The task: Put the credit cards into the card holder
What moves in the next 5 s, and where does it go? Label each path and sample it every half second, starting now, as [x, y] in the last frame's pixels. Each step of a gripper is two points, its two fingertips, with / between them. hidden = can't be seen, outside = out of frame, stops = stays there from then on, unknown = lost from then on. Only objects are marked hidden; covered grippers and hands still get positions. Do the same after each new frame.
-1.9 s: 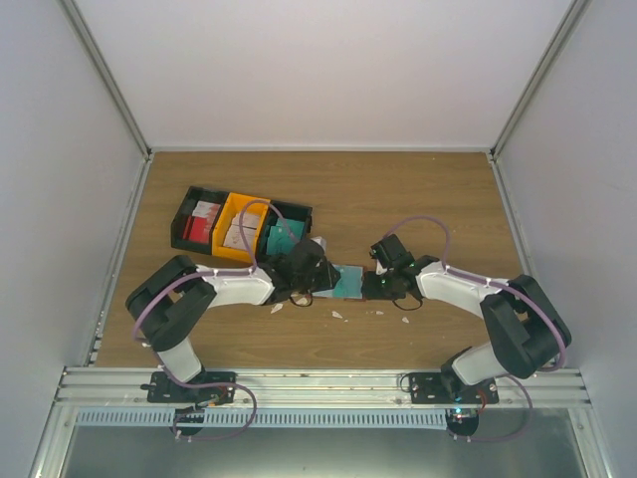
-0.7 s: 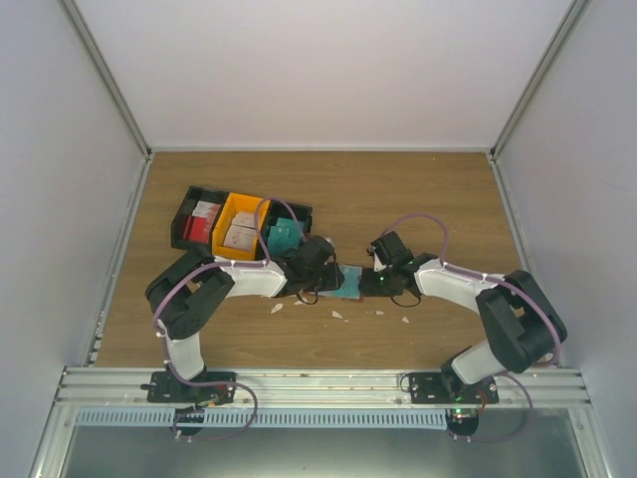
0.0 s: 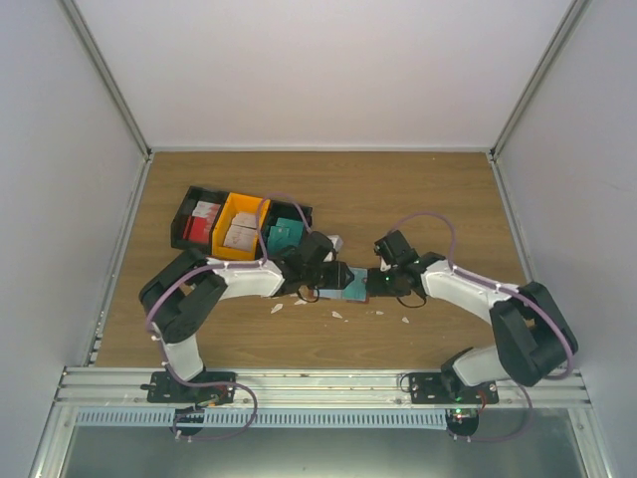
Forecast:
black and yellow three-bin tray: [242, 228] [242, 228] [242, 228] [242, 228] [244, 228] [249, 227] [252, 228] [254, 229] stops
teal credit card: [285, 241] [285, 241] [285, 241] [285, 242] [287, 242] [294, 242] [297, 243] [299, 243] stops
robot's left gripper: [342, 277]/[354, 277] [296, 228]/[317, 228] [267, 236]/[282, 234] [239, 250]/[256, 243] [257, 248]/[268, 244] [264, 247]/[274, 244] [267, 248]/[277, 245] [270, 249]/[279, 246] [276, 230]/[288, 229] [294, 185]/[310, 199] [303, 210]/[310, 228]
robot's right gripper: [367, 286]/[382, 286] [357, 251]/[375, 251] [320, 234]/[338, 231] [283, 224]/[297, 219] [280, 230]/[295, 224] [282, 228]/[300, 221] [286, 228]/[305, 222] [285, 229]/[304, 223] [293, 227]/[310, 223] [340, 211]/[359, 210] [363, 241]/[382, 241]

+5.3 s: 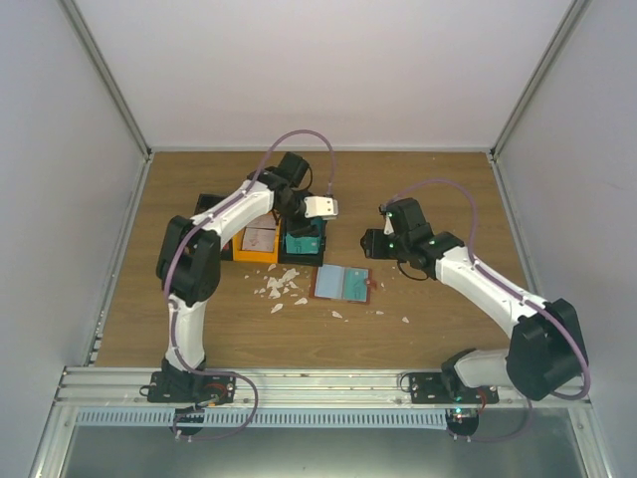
robot's left gripper: [316, 216]/[317, 235] [308, 221]/[307, 240] [302, 226]/[301, 245] [301, 225]/[300, 250] [300, 230]/[299, 251] [298, 231]/[297, 252] [299, 230]/[298, 252] [299, 232]/[299, 247] [298, 232]/[298, 247] [298, 234]/[298, 248] [295, 240]/[296, 254]

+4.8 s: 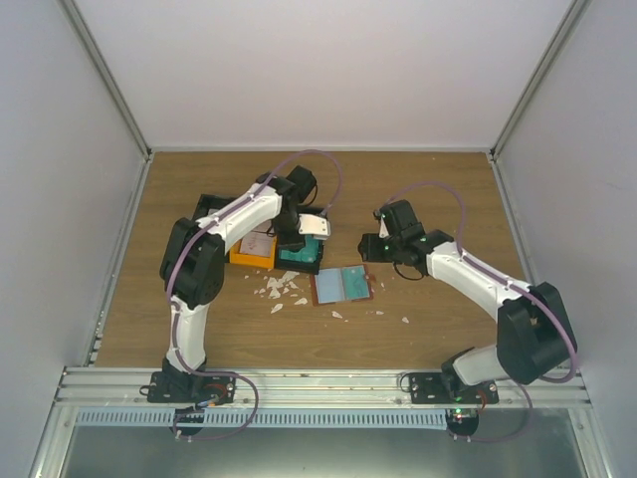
teal credit card: [301, 250] [302, 251] [302, 251] [302, 245] [312, 243] [309, 260] [307, 270] [312, 273] [325, 276] [355, 286] [354, 288]
robot's left gripper: [296, 238]/[297, 252] [295, 249]/[296, 261] [294, 255]/[294, 255] [304, 227]/[304, 227] [309, 239]/[309, 239] [306, 259]/[306, 259] [299, 268]/[300, 268] [303, 269]/[303, 270] [276, 225]/[302, 255] [288, 254]/[299, 256] [291, 276]/[297, 275]
robot's right gripper: [359, 248]/[379, 248] [360, 248]/[379, 249] [360, 247]/[379, 247] [355, 231]/[371, 227] [333, 235]/[341, 209] [306, 266]/[308, 252] [308, 271]/[308, 262] [307, 272]/[307, 271] [320, 274]/[320, 273] [357, 282]/[358, 281] [356, 286]/[356, 286]

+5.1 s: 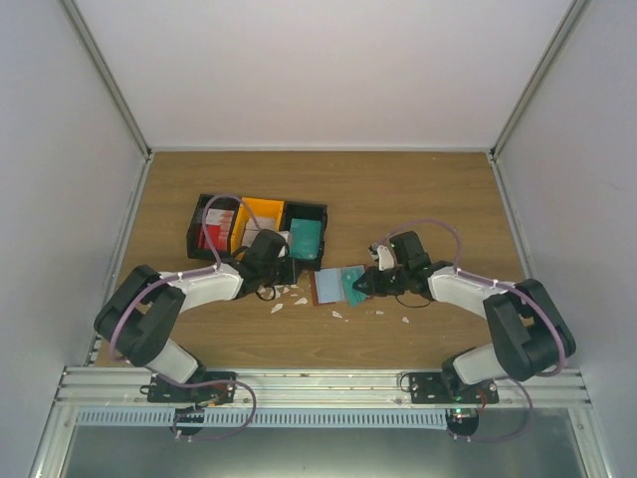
teal credit card: [353, 289] [351, 282] [346, 285] [345, 283] [342, 281] [341, 282] [346, 283] [347, 283] [344, 287] stops
robot's left gripper: [294, 270]/[301, 270] [303, 263]/[316, 264] [305, 290]/[314, 290] [311, 293]/[317, 292] [316, 298]/[322, 298] [315, 298]/[321, 298] [310, 295]/[318, 296] [317, 293]/[323, 294] [321, 292]/[325, 292] [318, 292]/[322, 292] [316, 289]/[320, 289]
robot's right gripper: [355, 286]/[355, 286] [351, 280]/[352, 281] [348, 283]/[348, 284] [347, 282]/[348, 282] [341, 282]/[342, 282] [338, 281]/[348, 283] [339, 276]/[360, 274] [336, 276]/[357, 272] [330, 281]/[348, 275] [329, 281]/[347, 274] [330, 274]/[346, 268]

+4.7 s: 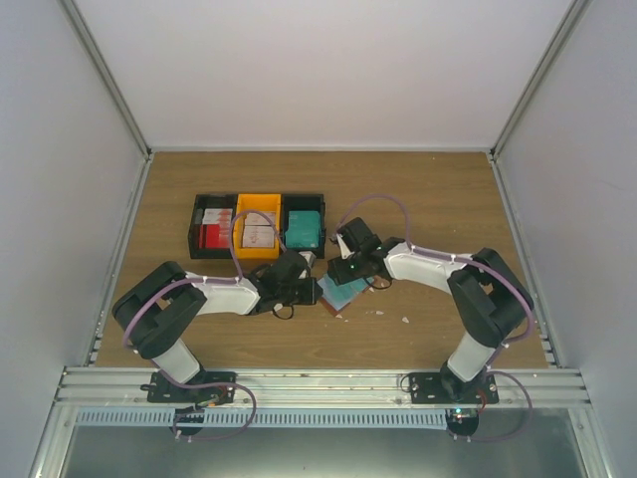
robot's left gripper: [318, 291]/[321, 291] [314, 286]/[319, 286] [328, 294]/[333, 295] [328, 294]/[332, 295] [328, 293]/[332, 293] [315, 292]/[322, 293] [312, 291]/[317, 291] [314, 290]/[315, 290] [315, 290]/[315, 290] [308, 287]/[321, 287] [279, 265]/[310, 267]
robot's right gripper: [329, 274]/[346, 268] [332, 272]/[349, 268] [338, 278]/[351, 277] [339, 282]/[347, 282] [343, 277]/[344, 277] [345, 276]/[346, 276] [346, 283]/[347, 283] [341, 288]/[341, 288] [338, 290]/[339, 290] [340, 287]/[352, 287] [344, 298]/[349, 297]

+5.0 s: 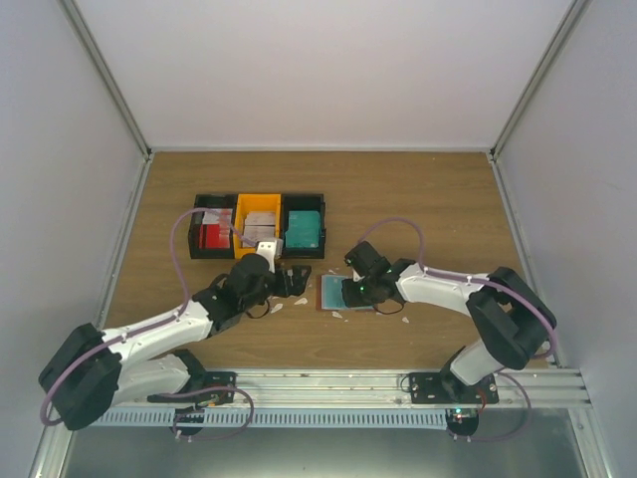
robot's left gripper: [279, 265]/[309, 267] [300, 284]/[319, 285] [320, 297]/[331, 296] [323, 297]/[334, 296] [321, 292]/[334, 291] [321, 297]/[332, 296] [325, 296]/[332, 295] [337, 293]/[343, 294] [352, 289]/[362, 292] [331, 257]/[353, 266] [230, 231]/[258, 225]
robot's right gripper: [344, 298]/[349, 298] [346, 298]/[347, 297] [346, 297]/[347, 297] [346, 297]/[347, 297] [346, 297]/[346, 297] [345, 297]/[346, 297] [345, 297]/[346, 297] [347, 297]/[350, 297] [371, 277]/[380, 278] [367, 275]/[380, 276] [333, 275]/[347, 273]

